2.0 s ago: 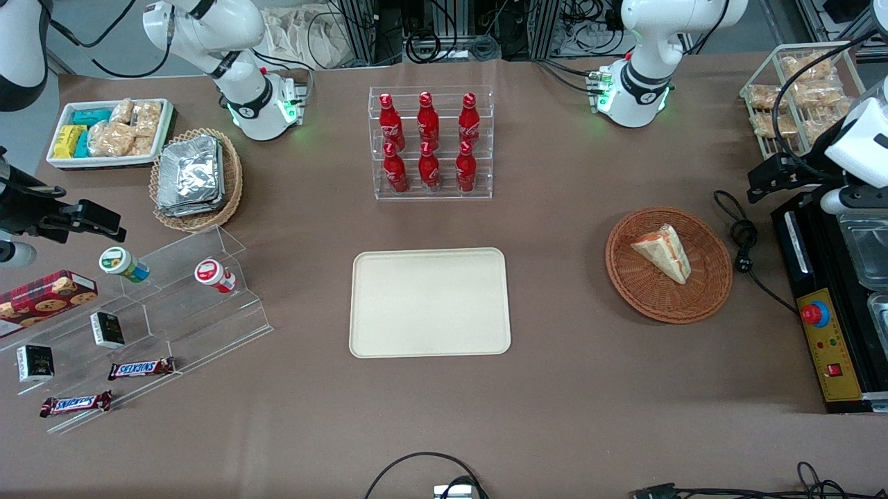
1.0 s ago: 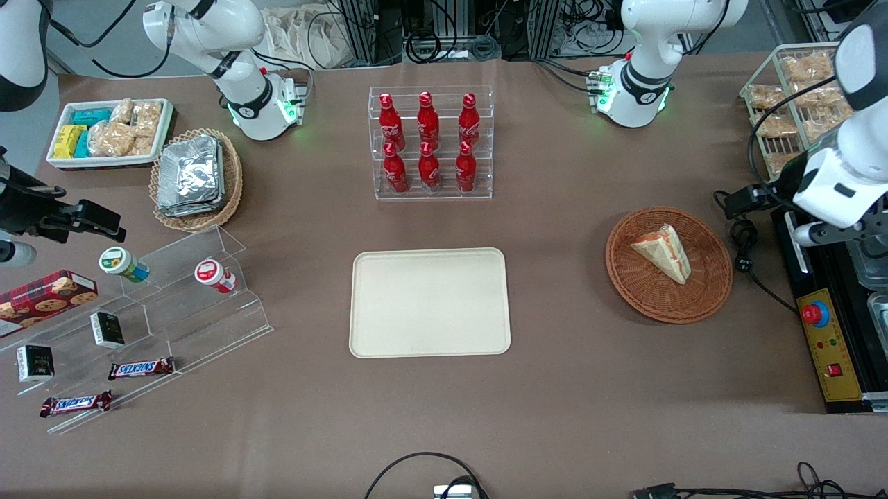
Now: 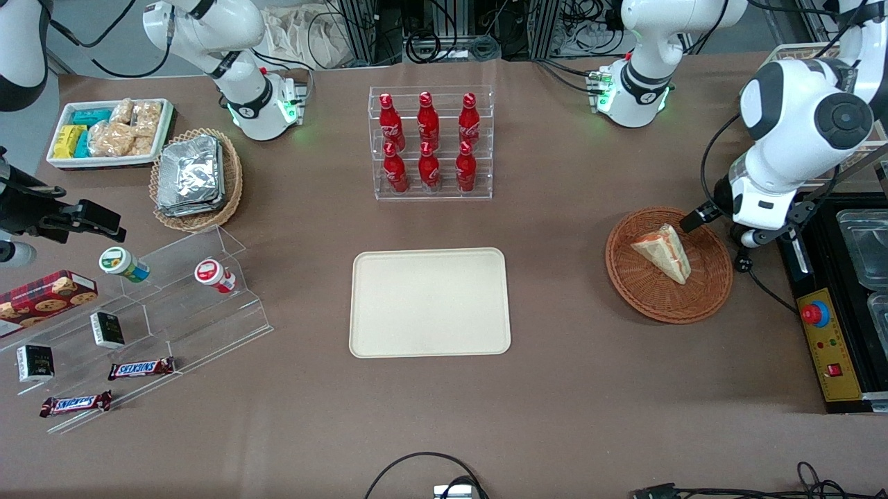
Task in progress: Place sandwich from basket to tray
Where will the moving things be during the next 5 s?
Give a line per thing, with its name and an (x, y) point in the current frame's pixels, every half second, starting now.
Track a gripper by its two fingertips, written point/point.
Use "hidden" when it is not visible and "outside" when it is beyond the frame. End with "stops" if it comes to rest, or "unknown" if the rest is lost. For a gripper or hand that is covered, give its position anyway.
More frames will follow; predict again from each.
gripper: (685, 228)/(719, 208) (673, 235)/(703, 214) (664, 244)/(691, 222) (643, 254)/(668, 233) (639, 254)/(665, 233) (651, 254)/(676, 233) (658, 251)/(670, 240) (663, 249)/(669, 244) (675, 243)/(683, 240) (681, 236)/(689, 236) (661, 234)/(670, 234)

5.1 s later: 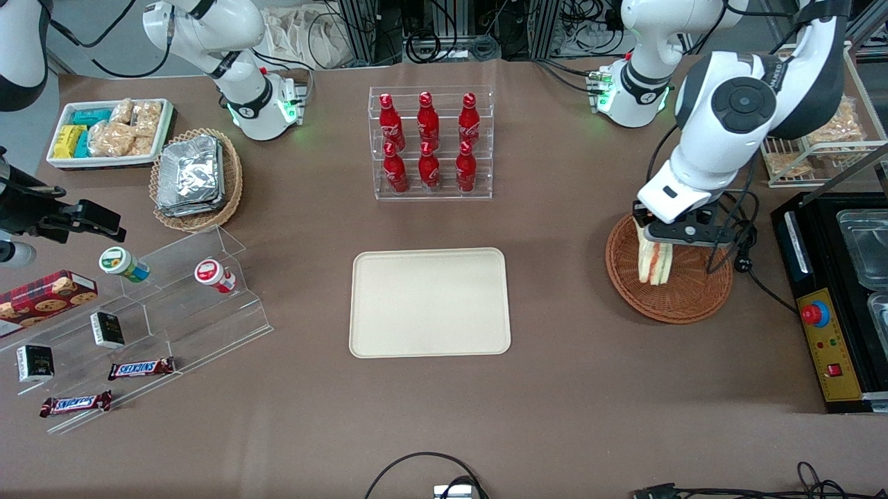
wrapped triangular sandwich: (653, 254) (601, 266) (549, 274) (513, 281) (491, 291) (481, 292) stops
gripper: (653, 234)/(662, 234) (604, 243)/(612, 244) (550, 248)/(558, 249) (511, 257)/(519, 258) (489, 273)/(497, 273) (478, 277)/(485, 278) (474, 277)/(481, 277) (467, 276)/(487, 277) (460, 283)/(491, 283) (474, 300)/(514, 289) (534, 317)/(575, 297)

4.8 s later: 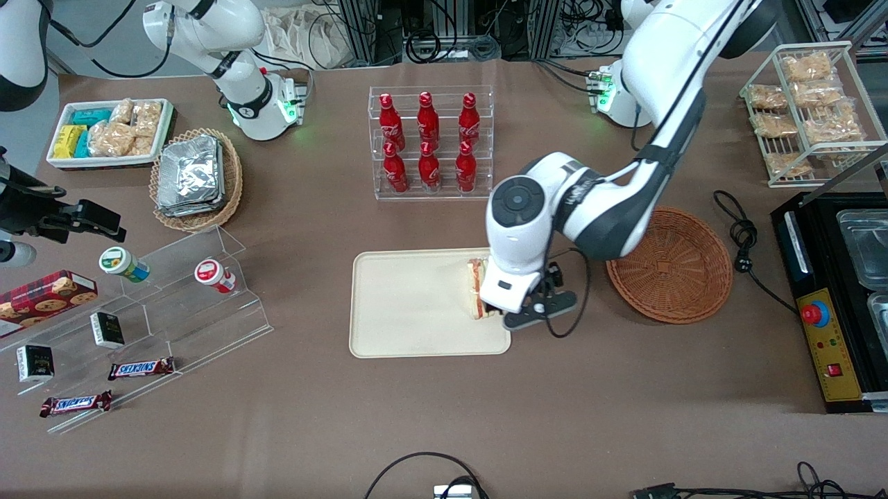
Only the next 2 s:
gripper: (504, 312)/(545, 296) (574, 323)/(615, 298) (628, 313)/(673, 289) (692, 281)/(744, 262) (735, 221)/(797, 214)

